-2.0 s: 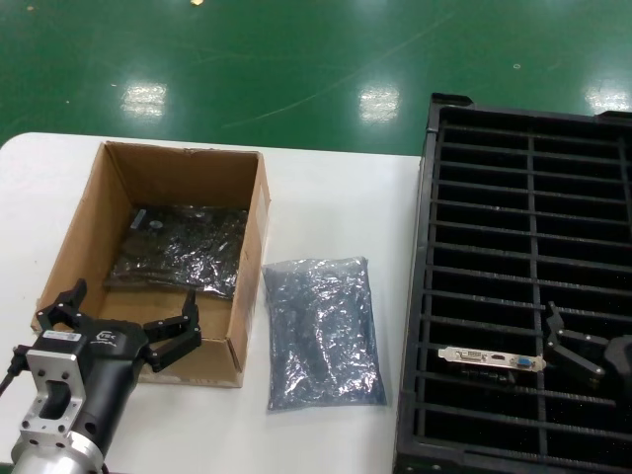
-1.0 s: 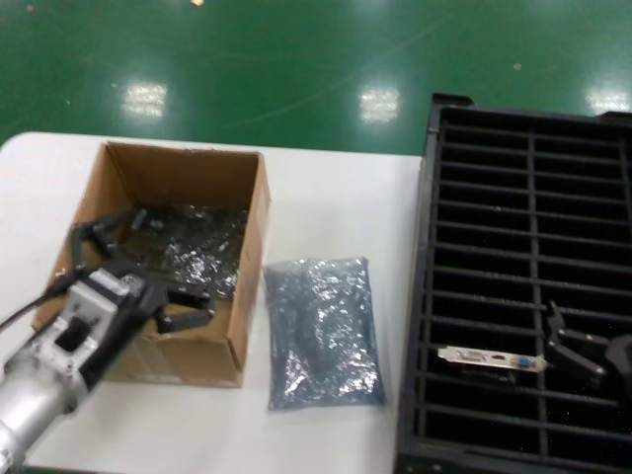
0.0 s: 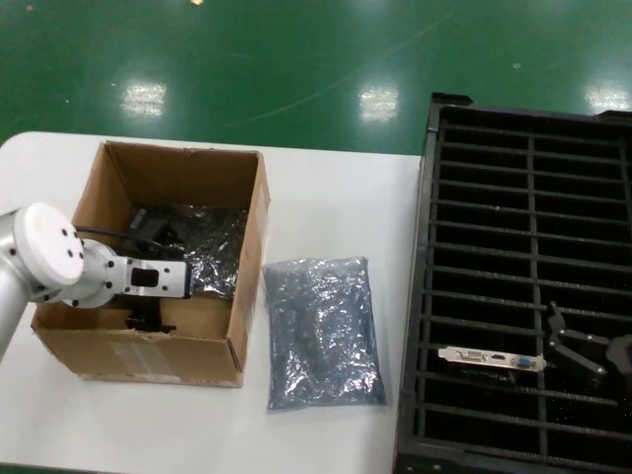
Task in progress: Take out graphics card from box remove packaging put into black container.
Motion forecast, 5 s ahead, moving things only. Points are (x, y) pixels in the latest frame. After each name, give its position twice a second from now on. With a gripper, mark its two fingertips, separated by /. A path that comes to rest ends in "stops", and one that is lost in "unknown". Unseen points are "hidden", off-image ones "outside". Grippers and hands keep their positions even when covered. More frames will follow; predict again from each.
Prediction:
black graphics card with metal bracket: (176, 247) (176, 247) (176, 246) (177, 243) (177, 239) (171, 226) (161, 205) (174, 215) (187, 226) (197, 235) (197, 235)
translucent anti-static bag: (181, 249) (181, 249) (181, 248) (184, 245) (185, 242) (183, 224) (178, 197) (192, 210) (205, 222) (216, 232) (216, 232)
robot's left gripper: (177, 235)/(174, 319) (182, 236)/(179, 309) (179, 246)/(178, 297) (174, 241)/(174, 264) (168, 229)/(168, 236) (155, 211)/(156, 216) (133, 174)/(135, 180) (154, 181)/(155, 187) (186, 212)/(187, 218) stops
robot's right gripper: (559, 301)/outside (559, 301)/outside (559, 301)/outside (559, 301)/outside (559, 301)/outside (559, 301)/outside (559, 301)/outside (559, 301)/outside (559, 301)/outside (518, 267)/(623, 256) (455, 219)/(541, 202)

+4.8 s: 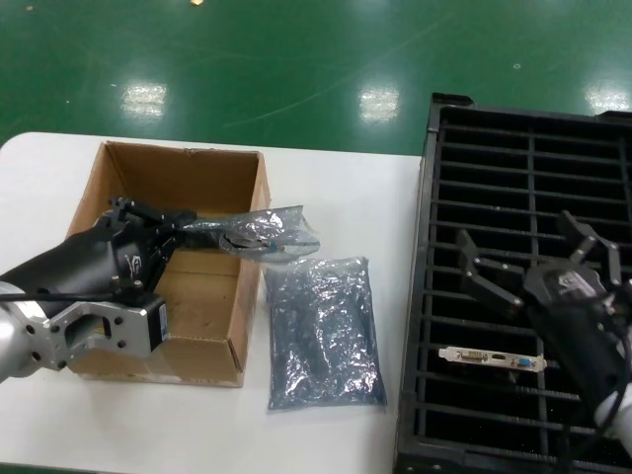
translucent anti-static bag: (216, 232) (216, 232) (216, 232) (216, 232) (216, 233) (214, 234) (213, 235) (213, 235) (212, 236) (209, 238) (209, 243)
robot's right gripper: (472, 231)/(568, 216) (423, 219)/(496, 197) (381, 215)/(416, 199) (332, 233)/(341, 228) (313, 234)/(317, 230) (296, 235)/(300, 231) (262, 241)/(264, 236) (257, 241)/(259, 236) (253, 240)/(263, 221) (236, 250)/(252, 223) (237, 242)/(246, 228)

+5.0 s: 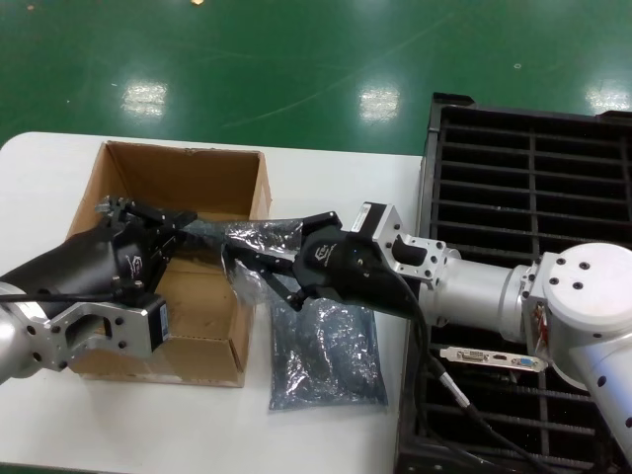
black graphics card with metal bracket: (187, 237) (187, 235) (235, 235) (316, 211) (355, 224) (395, 237) (434, 250) (449, 272) (463, 295) (483, 299) (502, 298)
translucent anti-static bag: (209, 243) (209, 243) (217, 229) (235, 204) (237, 211) (239, 218) (241, 225) stops
robot's right gripper: (237, 242)/(246, 228) (252, 235)/(258, 225) (285, 232)/(292, 221) (371, 210)/(378, 197) (490, 241)/(498, 229) (504, 243)/(512, 232) (487, 244)/(492, 230) (512, 263)/(516, 249) (502, 255)/(506, 241) (519, 272)/(522, 259) (540, 266)/(543, 253)

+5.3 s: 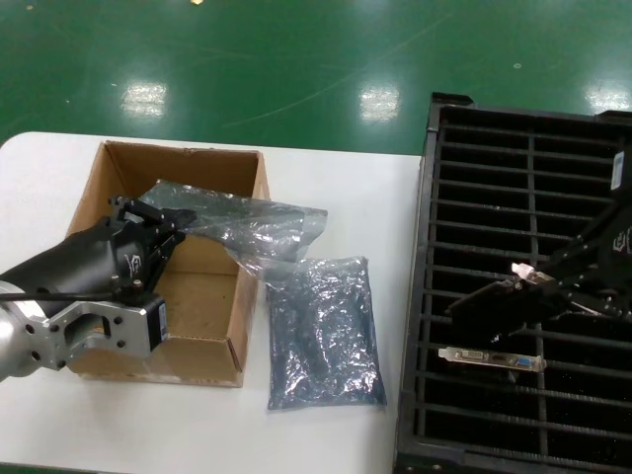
black graphics card with metal bracket: (511, 306) (515, 310) (519, 314) (513, 317) (489, 341) (478, 346) stops
translucent anti-static bag: (241, 225) (241, 225) (241, 225) (241, 225) (241, 225) (241, 225) (240, 224) (264, 235) (314, 293) (334, 345) (333, 319)
robot's left gripper: (186, 212)/(187, 219) (186, 212)/(187, 219) (186, 212)/(187, 219) (186, 212)/(187, 219) (186, 212)/(187, 219) (186, 212)/(187, 219) (186, 212)/(187, 219) (189, 214)/(190, 221) (297, 314)/(300, 319) (316, 337)/(321, 338) (305, 294)/(316, 294)
robot's right gripper: (537, 277)/(539, 264) (537, 283)/(539, 271) (537, 285)/(538, 273) (525, 288)/(526, 276) (512, 299)/(513, 275) (518, 309)/(519, 257) (560, 225)/(602, 140) outside stops

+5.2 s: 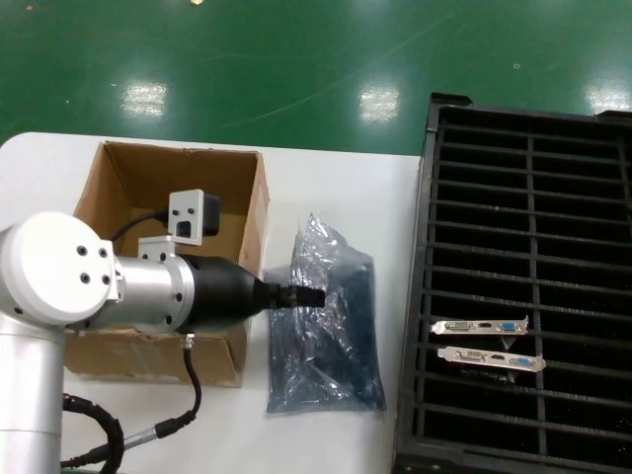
translucent anti-static bag: (333, 309) (340, 329) stops
robot's left gripper: (295, 289)/(313, 288) (177, 191)/(228, 207) (108, 113)/(196, 172) (158, 128)/(252, 194) (174, 147)/(271, 206) (152, 178)/(255, 221) (108, 236)/(213, 256) (83, 277)/(189, 286) stops
robot's right gripper: outside outside (619, 199)/outside (576, 210)/outside (551, 225)/outside (543, 246)/outside (548, 277)/outside (555, 296)/outside stops

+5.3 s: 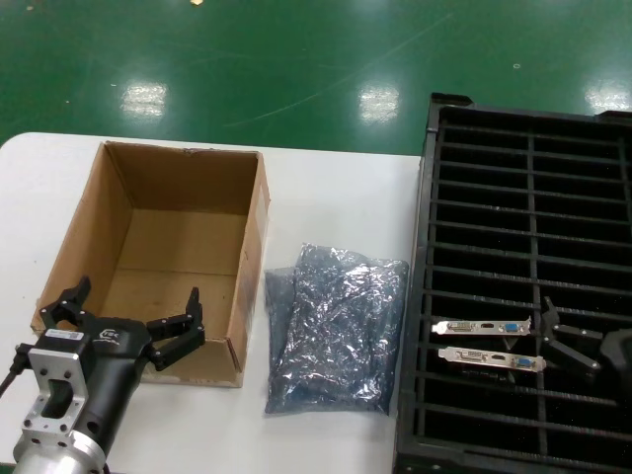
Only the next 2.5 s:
black graphics card with metal bracket: (479, 346) (480, 346) (480, 346) (484, 347) (493, 349) (493, 349)

